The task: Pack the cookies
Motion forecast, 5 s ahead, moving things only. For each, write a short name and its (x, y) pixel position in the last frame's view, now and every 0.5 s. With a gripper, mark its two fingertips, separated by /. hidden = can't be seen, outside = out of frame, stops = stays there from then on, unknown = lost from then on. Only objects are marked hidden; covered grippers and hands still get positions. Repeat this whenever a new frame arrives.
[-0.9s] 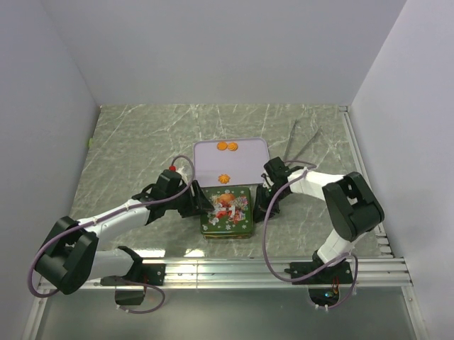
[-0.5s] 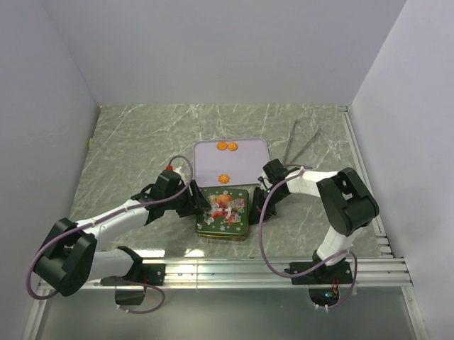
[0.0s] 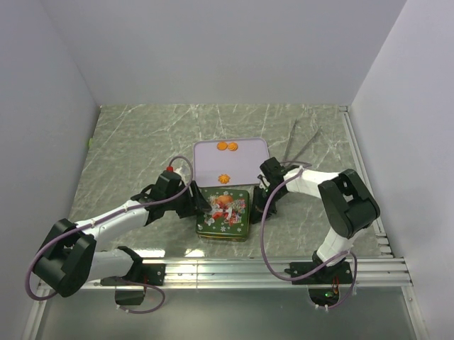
robot's left gripper: (199, 212)/(211, 207) (198, 213)/(211, 208) (199, 212)/(212, 208) (200, 214)/(213, 210) (199, 214)/(213, 210) (197, 208)/(213, 203) (178, 180)/(199, 175) (129, 170)/(153, 163) (124, 175)/(150, 167) (124, 172)/(147, 165) (130, 168)/(153, 163)
robot's right gripper: (249, 221)/(252, 222) (263, 215)/(266, 215) (251, 197)/(252, 198) (238, 212)/(238, 212) (239, 215)/(239, 215) (243, 184)/(244, 185) (256, 164)/(260, 164) (268, 172)/(285, 174) (271, 167)/(293, 164) (279, 176)/(302, 173) (286, 169)/(310, 169)

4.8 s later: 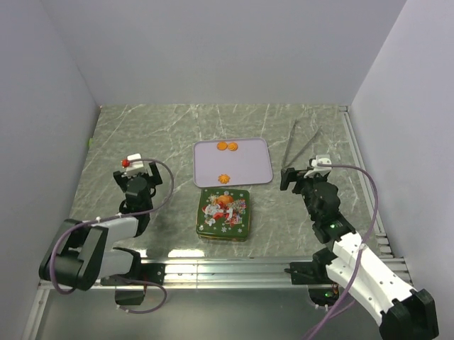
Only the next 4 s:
robot's left gripper: (128, 173)/(151, 167) (126, 164)/(148, 158) stops
robot's right gripper: (283, 169)/(307, 168) (291, 173)/(314, 175) (299, 167)/(322, 171) (301, 162)/(323, 166) stops

